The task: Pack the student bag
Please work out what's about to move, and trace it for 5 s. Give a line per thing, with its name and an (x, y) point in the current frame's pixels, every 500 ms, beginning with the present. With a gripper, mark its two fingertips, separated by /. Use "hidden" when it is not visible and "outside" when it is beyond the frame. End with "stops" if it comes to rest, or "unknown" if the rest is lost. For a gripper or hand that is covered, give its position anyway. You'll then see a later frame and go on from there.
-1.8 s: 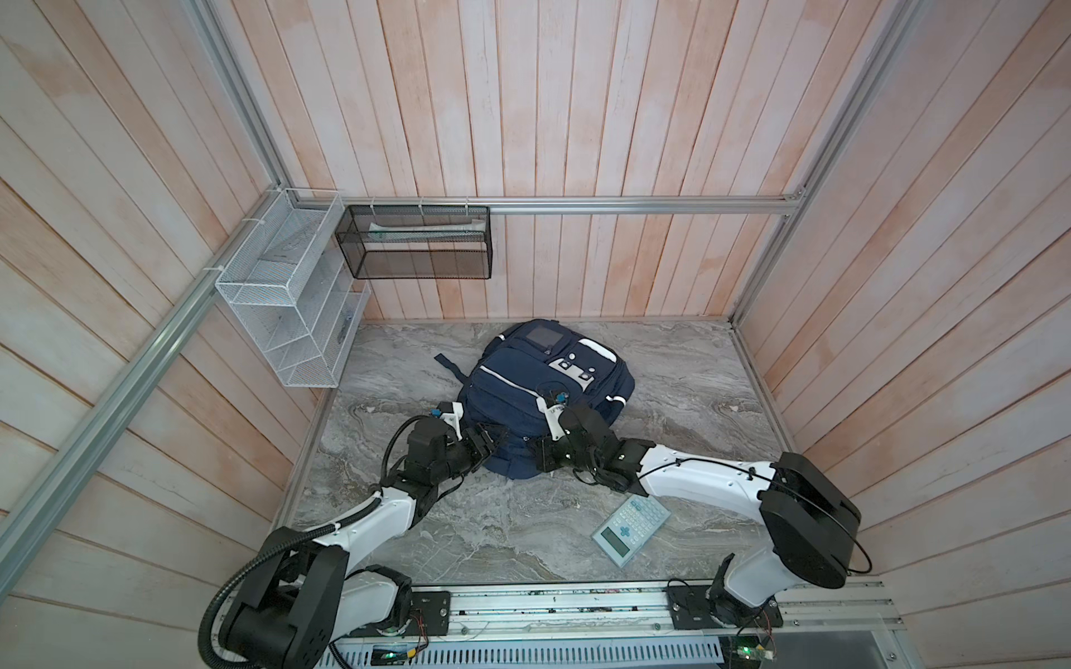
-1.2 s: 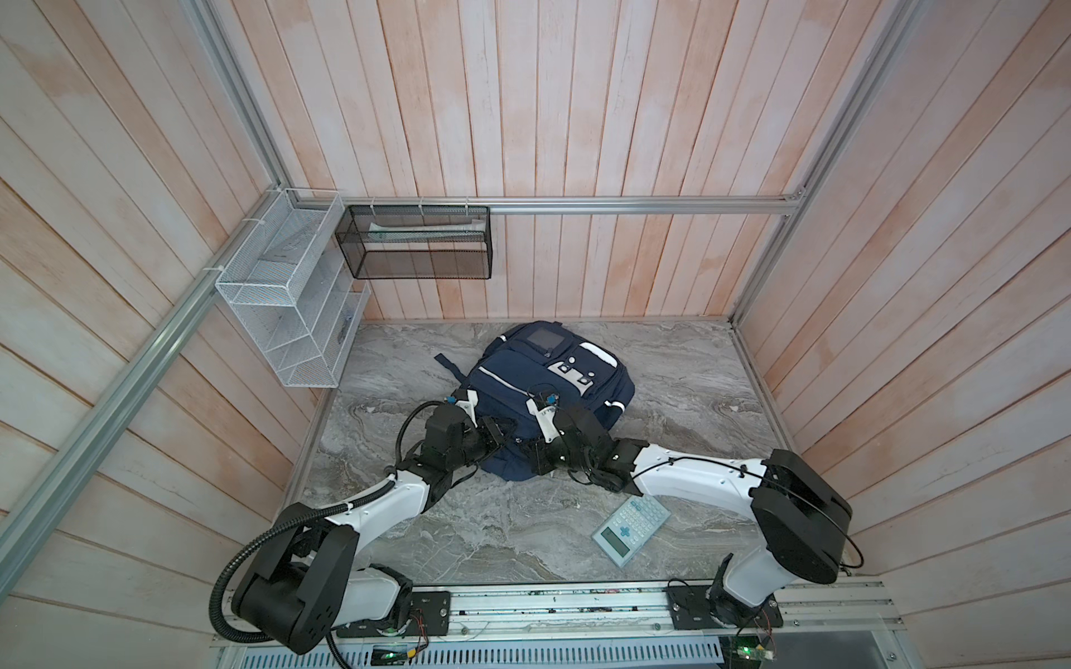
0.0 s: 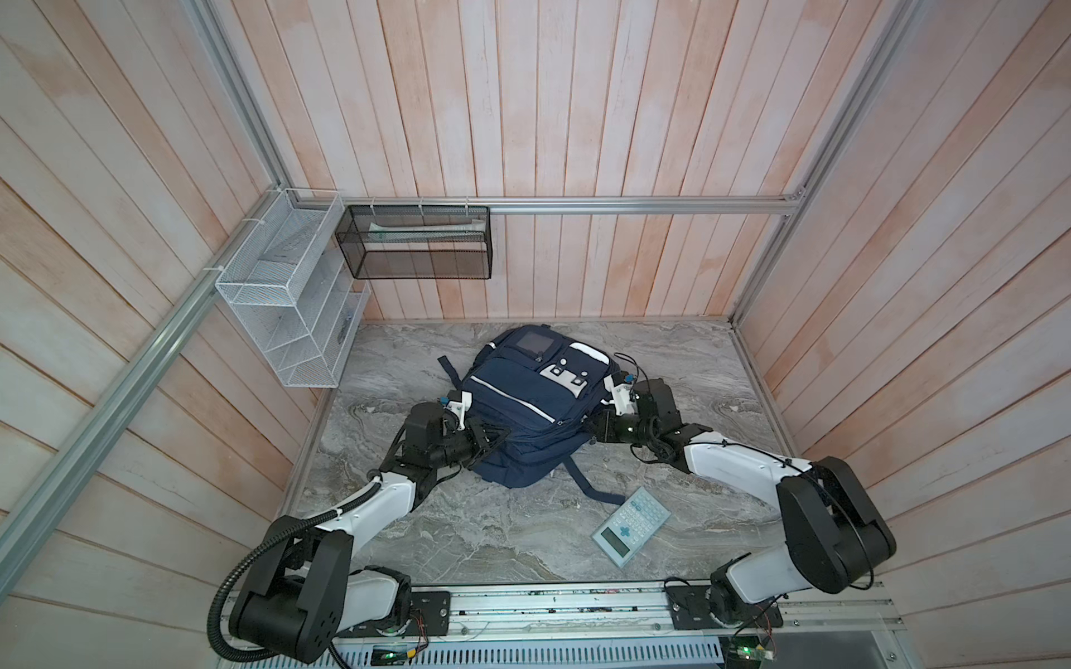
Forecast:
robot's left gripper: (507, 431)/(507, 430) (498, 427)/(499, 426) (499, 430)/(500, 429) (500, 431)/(501, 431) (482, 428)/(486, 422) (465, 418)/(488, 404) (496, 432)/(517, 423) (484, 425)/(498, 417) (488, 424)/(499, 418) (489, 423)/(499, 417) (499, 415)/(499, 414)
robot's right gripper: (589, 422)/(590, 422) (558, 432)/(558, 431) (586, 423)/(587, 423) (591, 417)/(592, 417) (587, 429)/(600, 428) (595, 398)/(620, 391) (536, 422)/(544, 400) (549, 424)/(555, 401) (556, 437)/(561, 416) (541, 432)/(544, 413) (529, 433)/(532, 414)

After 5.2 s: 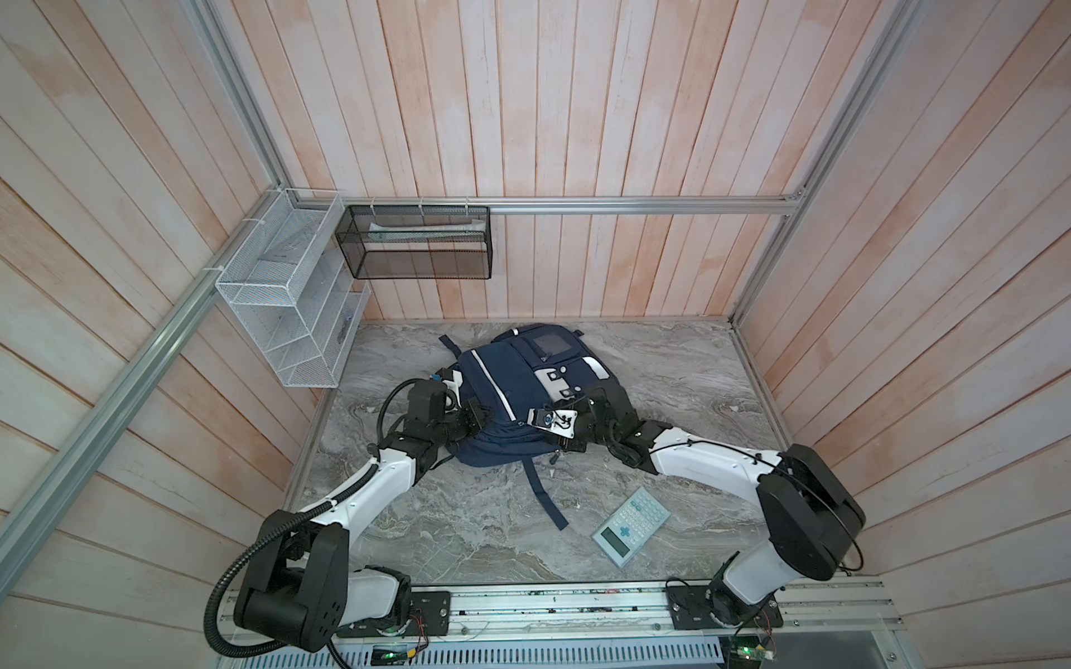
navy blue backpack: (525, 396) (525, 396) (526, 396) (527, 399) (529, 404) (539, 406) (538, 407) (536, 408) (534, 408) (538, 413) (542, 420)
robot's left gripper: (493, 412)/(494, 411) (497, 413)/(497, 412) (496, 413)/(497, 412) (487, 413)/(499, 407) (481, 394)/(481, 394) (485, 396)/(485, 396) (483, 396)/(485, 396) (491, 419)/(507, 417) (503, 421)/(514, 420) (502, 421)/(503, 421) (491, 424)/(492, 423)
robot's right gripper: (540, 431)/(543, 410) (542, 429)/(545, 411) (538, 422)/(539, 410) (532, 417)/(533, 416) (511, 426)/(513, 419) (521, 425)/(524, 412) (521, 421)/(521, 421) stops

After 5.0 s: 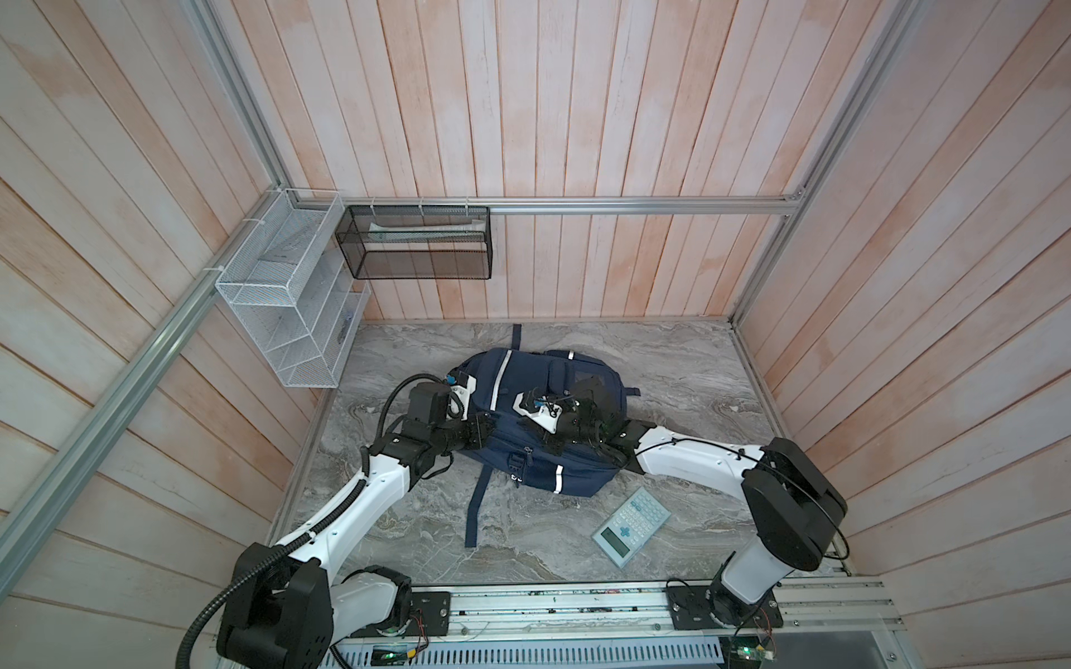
navy blue backpack: (542, 420) (548, 419) (566, 416) (578, 420) (594, 423) (595, 423) (581, 414) (557, 400) (559, 405) (552, 405) (546, 406)
robot's left gripper: (491, 424)/(492, 423) (492, 425)/(494, 424) (475, 408)/(490, 406) (520, 416)/(536, 426) (544, 430)/(548, 434) (539, 424)/(542, 426) (534, 430)/(536, 431) (540, 440)/(541, 441) (546, 447)/(547, 447) (533, 439)/(534, 439) (483, 408)/(484, 408)
robot's right gripper: (520, 422)/(520, 422) (537, 425)/(537, 424) (557, 428)/(557, 428) (576, 432)/(577, 432) (590, 436)/(590, 436) (588, 436)/(591, 431) (577, 437)/(587, 428) (589, 417)/(599, 407) (557, 448)/(562, 429) (557, 438)/(557, 438) (576, 433)/(576, 432)

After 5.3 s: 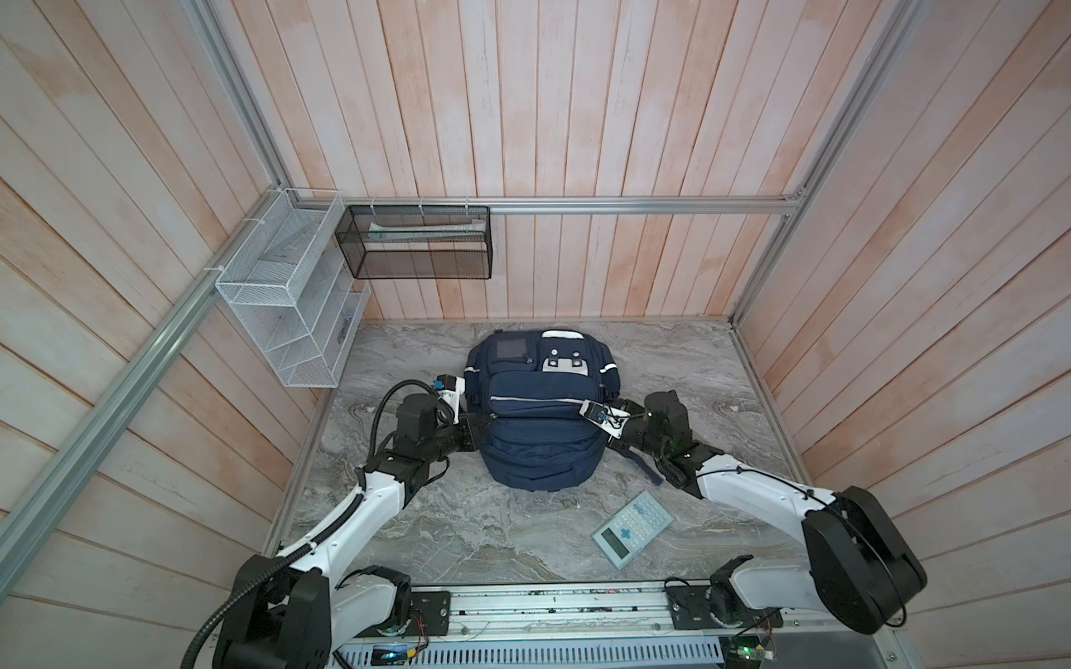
navy blue backpack: (542, 406) (517, 408) (517, 408) (523, 409) (528, 410) stops
robot's left gripper: (488, 419)/(488, 419) (516, 442)/(517, 442) (516, 443)/(516, 443) (488, 428)/(490, 427) (484, 415)/(514, 420) (528, 424)/(560, 444) (522, 416)/(556, 435) (520, 419)/(554, 437) (515, 422)/(550, 439) (512, 423)/(547, 440) (527, 417)/(562, 442)
robot's right gripper: (593, 411)/(593, 410) (561, 431)/(572, 402) (530, 430)/(530, 429) (542, 429)/(542, 428) (569, 432)/(579, 411) (613, 459)/(649, 463) (633, 490)/(669, 511) (628, 514)/(662, 543) (600, 505)/(642, 516) (598, 503)/(633, 510) (629, 487)/(664, 498)

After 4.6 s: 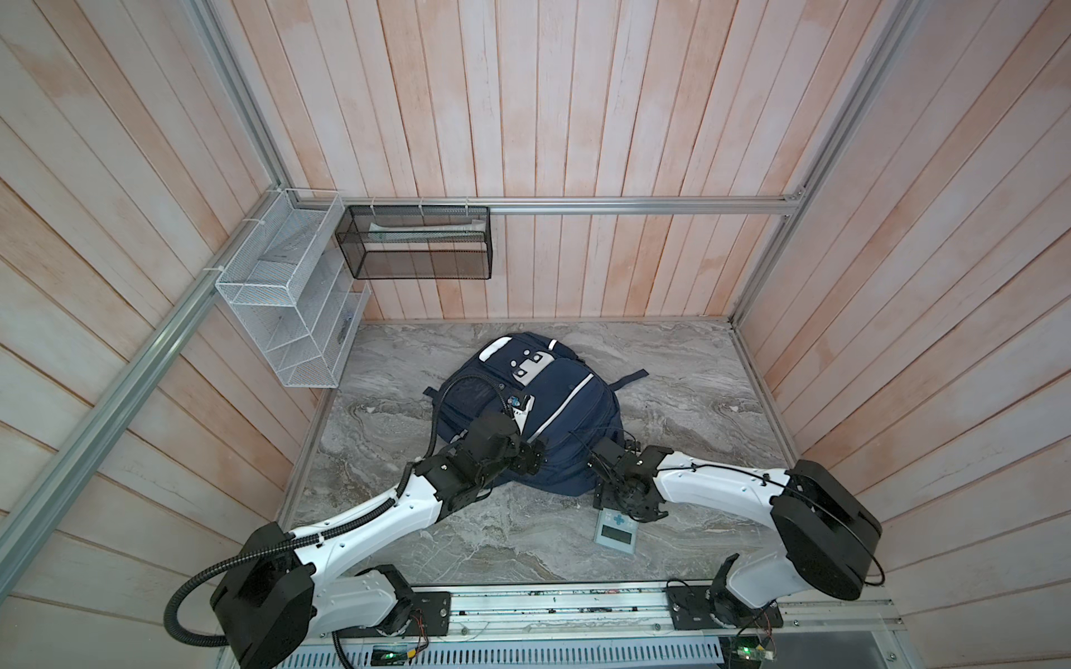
light blue calculator: (618, 517) (639, 507) (651, 494) (641, 469) (606, 409) (584, 404) (579, 413) (571, 413) (567, 417) (565, 421) hidden
robot's left gripper: (512, 423)/(547, 440) (532, 418)/(567, 444) (553, 421)/(555, 423) (554, 413)/(555, 414) (569, 404)/(570, 404) (567, 399)/(568, 400) (566, 401)/(567, 401) (563, 407)/(564, 407) (560, 406)/(561, 406) (564, 412)/(565, 412) (565, 413)/(566, 413)
robot's right gripper: (605, 501)/(640, 509) (635, 485)/(670, 497) (637, 481)/(672, 491) (631, 452)/(665, 462) (588, 383)/(618, 393) (572, 385)/(600, 395) (559, 389)/(586, 401) (559, 393)/(582, 405) (549, 392)/(566, 403) (569, 414)/(580, 420) (555, 417)/(562, 420)

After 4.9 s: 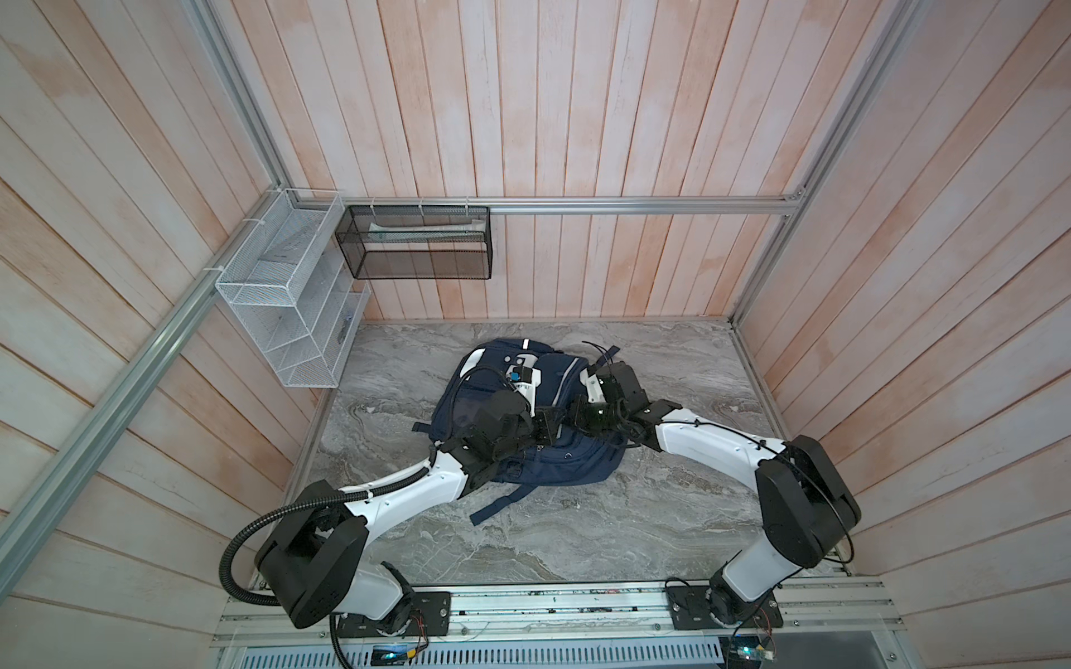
navy blue backpack: (530, 415) (530, 415) (530, 415) (530, 415) (530, 415) (530, 415) (534, 415) (542, 416) stops
robot's left gripper: (565, 413)/(566, 413) (560, 419)/(579, 419) (511, 446)/(533, 438) (525, 438)/(528, 437) (525, 436)/(526, 436) (527, 438)/(528, 438) (528, 438)/(528, 438) (500, 408)/(502, 407) (489, 426)/(503, 417) (521, 428)/(522, 427) (505, 426)/(505, 425)
robot's right gripper: (555, 417)/(561, 420) (583, 430)/(605, 436) (553, 466)/(586, 461) (532, 465)/(546, 463) (551, 462)/(552, 462) (591, 442)/(591, 442) (603, 404)/(604, 404) (576, 448)/(576, 447) (536, 442)/(537, 442) (537, 448)/(538, 448) (577, 454)/(577, 454)

